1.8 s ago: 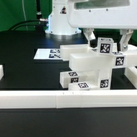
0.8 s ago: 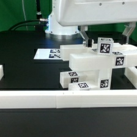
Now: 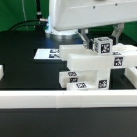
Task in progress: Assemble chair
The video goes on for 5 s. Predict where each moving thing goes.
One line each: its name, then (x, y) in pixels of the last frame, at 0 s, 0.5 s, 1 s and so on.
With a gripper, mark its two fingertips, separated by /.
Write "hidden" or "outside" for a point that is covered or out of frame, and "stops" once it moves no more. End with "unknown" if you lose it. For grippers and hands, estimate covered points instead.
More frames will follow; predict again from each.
white tagged cube nut: (103, 46) (101, 46) (102, 47) (102, 48) (104, 48) (107, 49) (107, 49) (108, 49) (107, 49) (106, 49) (104, 49)
white chair assembly: (104, 65) (102, 65) (102, 66) (104, 66) (106, 66) (108, 67) stops
gripper: (91, 48)/(111, 45) (95, 48)/(107, 46) (95, 48)/(108, 47) (95, 48)/(108, 49) (100, 47)/(110, 49) (98, 47)/(115, 51) (94, 47)/(122, 49) (91, 49)/(123, 47) (92, 49)/(119, 47) (98, 49)/(112, 48) (99, 49)/(112, 49)

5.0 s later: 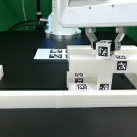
white tagged cube nut: (104, 49) (111, 49) (115, 49) (112, 49) (107, 49) (104, 49) (102, 49) (102, 49) (104, 49) (109, 49) (110, 49)
white chair assembly: (107, 67) (111, 67) (113, 66) (111, 66) (107, 67) (106, 67) (104, 67) (105, 67) (107, 67) (110, 66) (112, 66)
gripper: (99, 49)/(112, 49) (103, 49)/(114, 50) (94, 49)/(124, 49) (89, 50)/(122, 48) (79, 52)/(109, 48) (87, 51)/(115, 47) (92, 50)/(111, 48) (94, 50)/(108, 49) (100, 49)/(113, 49) (100, 49)/(120, 50) (101, 48)/(133, 47)

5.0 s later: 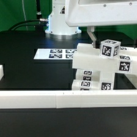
white tagged cube nut: (110, 49) (110, 49) (109, 49) (108, 49) (109, 49) (109, 49) (111, 49) (114, 49) (118, 49) (120, 49) (120, 49)
white chair assembly: (112, 66) (111, 66) (110, 66) (109, 67) (112, 67) (114, 67) (116, 67) (118, 67) (120, 67) stops
gripper: (101, 48)/(133, 47) (97, 50)/(126, 47) (97, 51)/(119, 47) (100, 51)/(115, 48) (102, 50)/(115, 49) (102, 50)/(116, 50) (106, 50)/(119, 50) (112, 49)/(120, 51) (116, 49)/(119, 51) (115, 48)/(124, 51) (107, 48)/(131, 50)

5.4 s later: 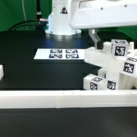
white tagged cube nut: (120, 49) (117, 48) (114, 48) (112, 48) (111, 48) stops
gripper: (103, 48)/(134, 48) (106, 49)/(125, 48) (108, 48)/(122, 48) (108, 47)/(118, 48) (107, 47)/(112, 49) (105, 42)/(119, 44) (103, 29)/(133, 26) (105, 30)/(136, 27) (116, 22)/outside (111, 27)/outside (103, 31)/(130, 29)

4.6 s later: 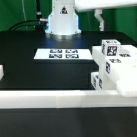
white tagged cube nut: hidden hidden hidden hidden hidden hidden hidden hidden hidden (127, 29) (133, 25)
gripper: (107, 30)/(136, 27) (101, 34)/(127, 31) (103, 38)/(127, 35) (103, 45)/(126, 43) (102, 48)/(124, 46) (102, 56)/(122, 55) (99, 60)/(119, 59) (99, 62)/(116, 61) (103, 58)/(112, 58) (120, 31)/(130, 31) (126, 27)/(136, 26)

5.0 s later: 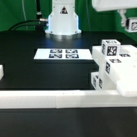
white tagged cube nut: (133, 25) hidden (136, 37) (136, 38) (136, 41) (136, 42) (136, 42) (136, 43) stops
gripper: (126, 27)/(136, 26) outside outside outside outside outside (135, 42)/outside (134, 44)/outside (134, 44)/outside (134, 44)/outside (134, 43)/outside

